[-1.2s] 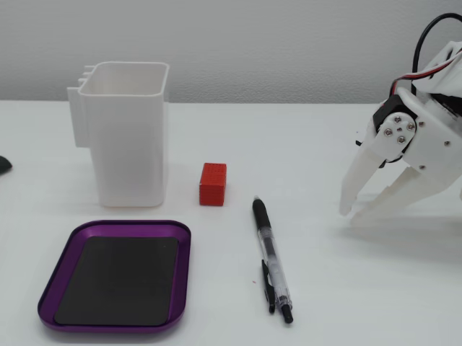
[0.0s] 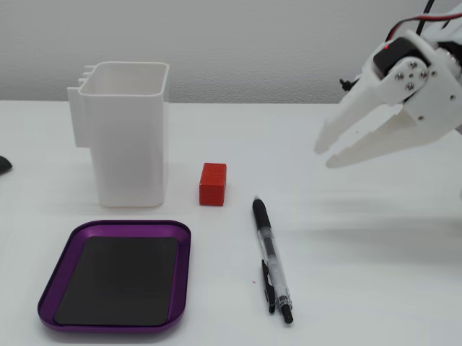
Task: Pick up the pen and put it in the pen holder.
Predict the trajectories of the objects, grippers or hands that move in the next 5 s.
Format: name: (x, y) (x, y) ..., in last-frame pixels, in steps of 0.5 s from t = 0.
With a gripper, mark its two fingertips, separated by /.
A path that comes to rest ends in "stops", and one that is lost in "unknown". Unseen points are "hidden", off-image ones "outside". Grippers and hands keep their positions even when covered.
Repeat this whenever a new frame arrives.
black and clear pen: (272, 258) (272, 258) (272, 258) (272, 258) (278, 259) (252, 218) hidden (84, 0) (80, 37) (92, 91) (118, 124)
white robot gripper: (318, 151)/(328, 165) (268, 205)/(320, 214) (245, 239)/(300, 244) (237, 248)/(287, 254) (263, 258)/(291, 265) (242, 215)/(263, 221) outside outside outside (76, 65)/(80, 86) (84, 58)/(92, 86)

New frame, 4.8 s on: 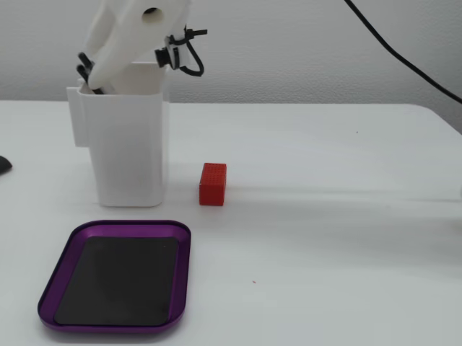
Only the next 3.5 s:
black and clear pen: (117, 115) (121, 136) stops
white robot gripper: (84, 58)/(92, 86) outside outside (296, 144)/(352, 180) (298, 164)/(348, 201) (323, 196)/(346, 217) (341, 208)/(349, 219) (348, 213)/(356, 223)

